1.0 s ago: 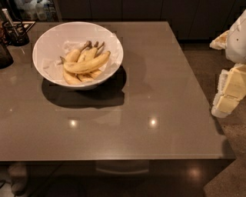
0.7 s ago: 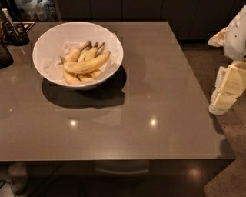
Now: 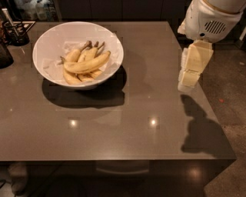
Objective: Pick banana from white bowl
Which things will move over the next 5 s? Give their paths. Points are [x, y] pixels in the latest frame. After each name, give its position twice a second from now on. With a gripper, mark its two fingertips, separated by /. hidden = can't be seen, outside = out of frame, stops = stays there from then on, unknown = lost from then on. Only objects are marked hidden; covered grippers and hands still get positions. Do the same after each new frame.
robot gripper: [184, 90]/[179, 31] [178, 87]/[174, 29] [162, 82]/[162, 26] [145, 74]/[146, 22] [130, 74]/[132, 22] [111, 73]/[114, 23] [93, 71]/[96, 23] [89, 75]/[92, 30] [86, 79]/[90, 37] [86, 79]/[89, 40] [85, 80]/[88, 42]

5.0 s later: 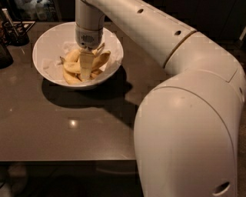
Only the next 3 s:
yellow banana: [87, 65] [87, 64] [87, 64] [87, 59] [85, 55] [85, 55] [90, 59]
robot gripper: [85, 80]/[88, 42] [86, 74]/[88, 55] [86, 72]/[88, 60] [85, 68]/[87, 55] [82, 65]/[84, 51] [82, 66]/[84, 51] [86, 72]/[88, 55]

